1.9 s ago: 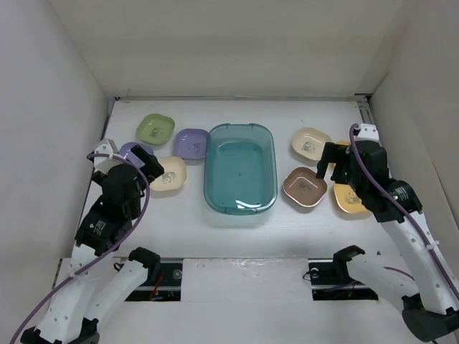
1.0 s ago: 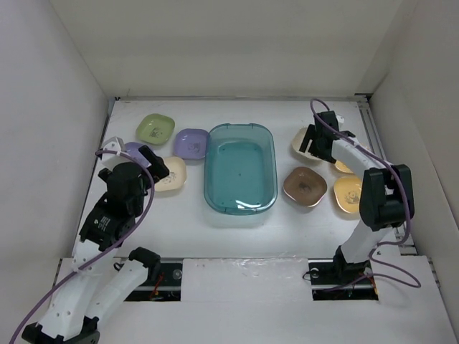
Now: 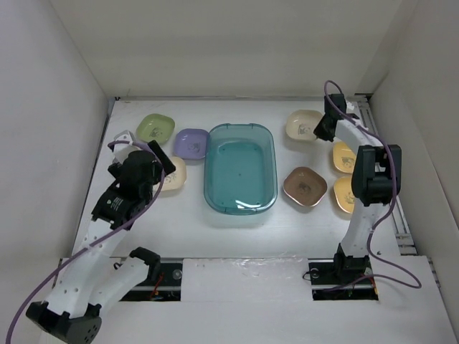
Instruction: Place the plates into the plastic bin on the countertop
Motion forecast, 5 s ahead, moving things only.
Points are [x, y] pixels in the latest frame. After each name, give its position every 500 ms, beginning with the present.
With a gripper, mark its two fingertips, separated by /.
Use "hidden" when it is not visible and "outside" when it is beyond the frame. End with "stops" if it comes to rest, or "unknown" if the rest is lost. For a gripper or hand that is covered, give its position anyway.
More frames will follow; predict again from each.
cream plate: [305, 126] [264, 105] [244, 154] [242, 157] stops
cream plate: [167, 174] [167, 174] [167, 174] [174, 172] [177, 167] [200, 129] [238, 142] [239, 153] [239, 158] stops
brown plate: [305, 187] [305, 187] [305, 187] [305, 187] [305, 187] [305, 187] [305, 187] [305, 187] [304, 188] [300, 178] [278, 138]
robot's left gripper: [141, 172]/[167, 158] [152, 189]/[171, 171] [146, 200]/[160, 180] [156, 188]/[160, 183] [158, 178]/[158, 178] [181, 140]/[182, 139] [217, 150]/[218, 150] [217, 160]/[229, 152] [214, 146]/[236, 131] [161, 147]/[179, 128] [135, 163]/[149, 141]
robot's right gripper: [320, 136]/[320, 136] [285, 113]/[285, 113] [265, 159]/[265, 159] [246, 158]/[263, 162] [239, 127]/[259, 131] [271, 125]/[295, 130] [308, 151]/[332, 160] [309, 187]/[331, 199] [312, 193]/[330, 204] [319, 187]/[319, 187] [308, 134]/[308, 134]

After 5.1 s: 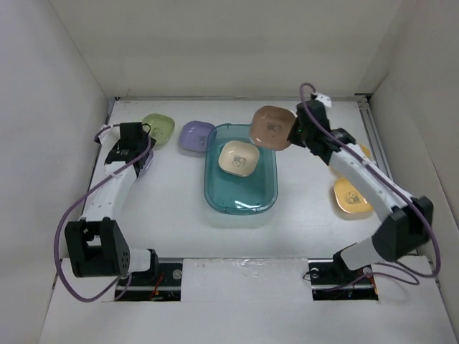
brown plate: [273, 128] [240, 145] [239, 158] stops
purple plate: [133, 159] [133, 159] [133, 159] [133, 159] [145, 146] [201, 89] [232, 129] [239, 156] stops
yellow plate: [351, 158] [351, 158] [351, 158] [351, 158] [351, 158] [351, 158] [351, 158] [351, 158] [352, 156] [351, 144] [319, 118]
robot's left gripper: [133, 166]/[146, 144] [115, 176]/[126, 152] [124, 194]/[133, 171] [126, 189]/[133, 168] [128, 177]/[128, 177] [211, 104]/[211, 104] [225, 142]/[226, 142] [214, 154]/[236, 149] [219, 141]/[244, 137] [194, 132]/[220, 125] [167, 143]/[189, 130]
robot's right gripper: [291, 135]/[291, 135] [259, 150]/[259, 150] [234, 140]/[252, 143] [241, 136]/[260, 138] [253, 134]/[271, 137] [314, 145]/[337, 154] [339, 151]/[359, 165] [360, 144]/[378, 161] [361, 153]/[377, 168] [366, 160]/[366, 161] [331, 125]/[331, 125]

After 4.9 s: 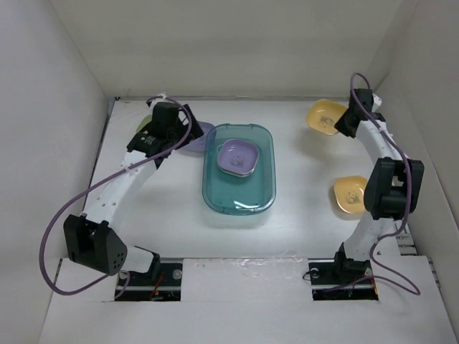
yellow plate: [327, 118] [253, 119] [244, 142] [238, 156] stops
green plate: [156, 129] [156, 129] [156, 129] [156, 129] [160, 130] [202, 132] [243, 137] [244, 152] [239, 155] stops
yellow plate: [355, 195] [355, 195] [355, 195] [355, 195] [355, 195] [355, 195] [355, 195] [355, 195] [355, 195] [354, 195] [338, 179]
robot's left gripper: [176, 142]/[199, 129] [152, 132]/[172, 115] [128, 144]/[143, 124] [141, 154]/[154, 136] [147, 142]/[147, 141] [141, 123]/[141, 123] [224, 132]/[224, 132] [228, 149]/[228, 149] [212, 144]/[235, 140] [204, 124]/[229, 118] [160, 141]/[180, 125]
robot's right gripper: [341, 130]/[341, 130] [271, 130]/[271, 130] [244, 145]/[262, 153] [228, 134]/[253, 140] [236, 137]/[261, 141] [273, 151]/[298, 151] [313, 161]/[337, 169] [311, 175]/[334, 184] [318, 180]/[341, 194] [323, 184]/[341, 195] [335, 169]/[335, 169]

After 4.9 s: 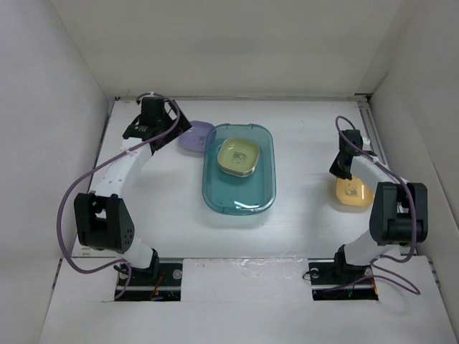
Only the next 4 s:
yellow plate: [355, 190] [285, 146] [247, 147] [238, 154] stops
purple plate: [196, 137] [196, 137] [196, 137] [196, 137] [181, 135] [185, 102] [230, 133] [239, 149] [238, 153]
robot's left gripper: [169, 139]/[190, 125] [157, 143]/[175, 127] [160, 147]/[178, 132] [167, 148]/[185, 135] [175, 142]/[175, 142] [185, 107]/[186, 107] [222, 144]/[223, 144] [207, 144]/[231, 136] [126, 150]/[151, 135]
robot's right gripper: [336, 175]/[336, 175] [273, 130]/[273, 130] [226, 155]/[226, 155] [212, 153]/[231, 136] [234, 151]/[256, 134] [274, 151]/[299, 147] [300, 151]/[326, 148] [299, 152]/[326, 150] [340, 157]/[371, 157]

